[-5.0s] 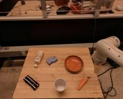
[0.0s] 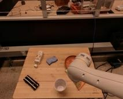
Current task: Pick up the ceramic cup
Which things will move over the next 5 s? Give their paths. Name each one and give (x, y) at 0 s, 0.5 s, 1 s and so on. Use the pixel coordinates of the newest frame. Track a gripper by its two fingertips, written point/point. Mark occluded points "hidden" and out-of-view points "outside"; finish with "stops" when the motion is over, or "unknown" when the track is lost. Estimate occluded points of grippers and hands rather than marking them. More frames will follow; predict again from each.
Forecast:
robot's right gripper: (78, 86)/(67, 72) (76, 87)/(65, 73) (74, 88)/(63, 76) (73, 87)/(61, 76) (72, 87)/(60, 76) (72, 88)/(60, 78) (72, 88)/(60, 78) (71, 86)/(59, 76) (69, 82)/(57, 72) (71, 84)/(57, 77) (76, 86)/(61, 81)

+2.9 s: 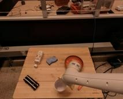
robot's right gripper: (72, 88)/(60, 78) (71, 88)/(59, 78) (70, 82)/(58, 72) (70, 83)/(56, 76) (75, 86)/(60, 81) (77, 88)/(62, 83) (76, 90)/(61, 86) (73, 91)/(58, 87) (71, 91)/(56, 88) (72, 91)/(58, 88) (69, 91)/(60, 89)

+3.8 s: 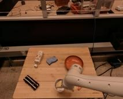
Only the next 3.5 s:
white ceramic cup: (61, 85) (60, 86) (59, 86) (59, 86) (62, 85) (62, 83) (63, 81) (63, 79)
robot's right gripper: (72, 91)/(57, 88) (71, 91)/(57, 88) (69, 91)/(59, 89) (71, 91)/(59, 88) (68, 87)/(65, 86) (67, 88)/(66, 88) (69, 84)/(68, 83) (69, 82)/(68, 82)

